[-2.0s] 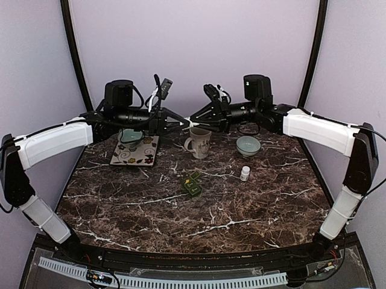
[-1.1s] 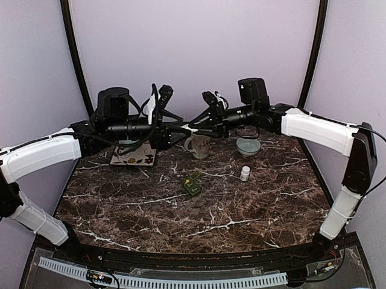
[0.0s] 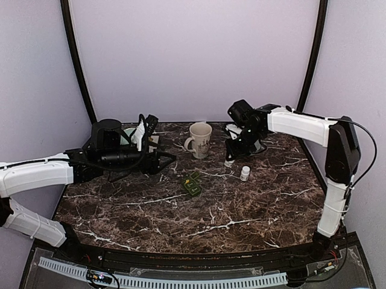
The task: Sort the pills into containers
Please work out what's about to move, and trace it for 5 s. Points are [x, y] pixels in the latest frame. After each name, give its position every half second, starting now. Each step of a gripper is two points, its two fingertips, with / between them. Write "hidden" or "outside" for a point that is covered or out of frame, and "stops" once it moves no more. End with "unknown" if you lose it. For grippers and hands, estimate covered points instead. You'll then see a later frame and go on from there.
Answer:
small white pill bottle: [229, 161] [232, 166] [230, 171] [229, 174] stops
robot's left gripper: [165, 149]/[175, 158] [165, 150]/[176, 159] [165, 150]/[176, 159] [166, 151]/[176, 159] [166, 151]/[176, 159] [166, 151]/[176, 159] [165, 152]/[176, 160] [164, 170]/[174, 176] [167, 182]/[177, 184] [170, 192]/[176, 192] [175, 190]/[181, 189]
robot's right gripper: [228, 159]/[233, 158] [232, 164]/[237, 163] [227, 169]/[232, 168] [228, 174]/[232, 172] [227, 176]/[233, 173] [225, 176]/[233, 173] [225, 166]/[233, 162] [213, 156]/[221, 152] [204, 167]/[210, 165] [204, 169]/[206, 168] [204, 172]/[206, 172]

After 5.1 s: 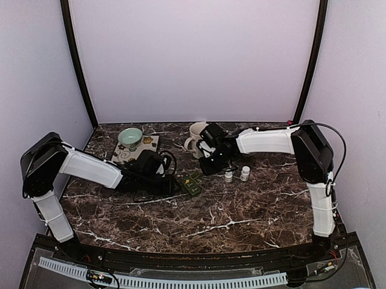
robot's right gripper: [204, 172]/[205, 172] [204, 173]/[204, 172] [201, 173]/[202, 173] [199, 172]/[200, 172] [196, 174]/[196, 173] [191, 175]/[195, 174] [189, 176]/[193, 175] [187, 179]/[192, 178] stops

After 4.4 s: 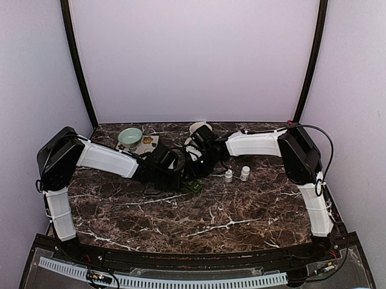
robot's left gripper: [178, 185]/[181, 185] [178, 185]/[181, 185] [176, 184]/[180, 184] [168, 178]/[172, 178] [166, 168]/[170, 169] [176, 167]/[179, 167] [181, 170]/[182, 170] [182, 172]/[183, 172] [183, 177]/[184, 177] [181, 181]/[182, 181] [181, 181]/[182, 181]
robot's right gripper: [184, 180]/[190, 178] [184, 180]/[190, 179] [182, 181]/[193, 178] [180, 168]/[191, 165] [196, 163]/[200, 162] [206, 186]/[207, 186] [204, 189]/[204, 189] [203, 193]/[203, 193] [202, 193]/[203, 193] [203, 190]/[203, 190] [203, 190]/[204, 190]

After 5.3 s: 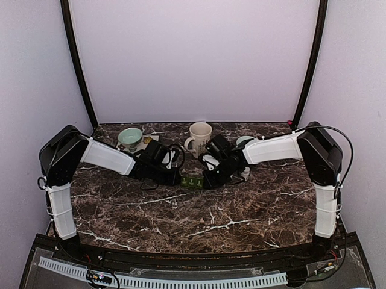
robot's left gripper: [180, 181]/[182, 181] [180, 180]/[183, 180] [179, 179]/[183, 179] [179, 178]/[183, 179] [180, 174]/[184, 175] [181, 175]/[184, 175] [179, 176]/[182, 177] [177, 179]/[180, 180] [176, 180]/[180, 180] [175, 179]/[179, 179] [171, 178]/[175, 178]
robot's right gripper: [205, 187]/[205, 187] [205, 185]/[205, 185] [209, 181]/[209, 181] [212, 179]/[212, 179] [209, 187]/[209, 187] [206, 184]/[206, 184] [205, 183]/[205, 183] [204, 180]/[204, 180] [203, 178]/[203, 178] stops

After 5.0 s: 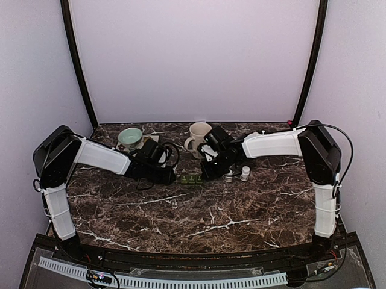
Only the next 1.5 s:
robot's left gripper: [171, 178]/[175, 178] [168, 173]/[173, 173] [140, 133]/[155, 135] [101, 132]/[125, 133]
robot's right gripper: [203, 177]/[204, 177] [202, 167]/[206, 166] [236, 130]/[246, 129] [274, 126]/[297, 129]

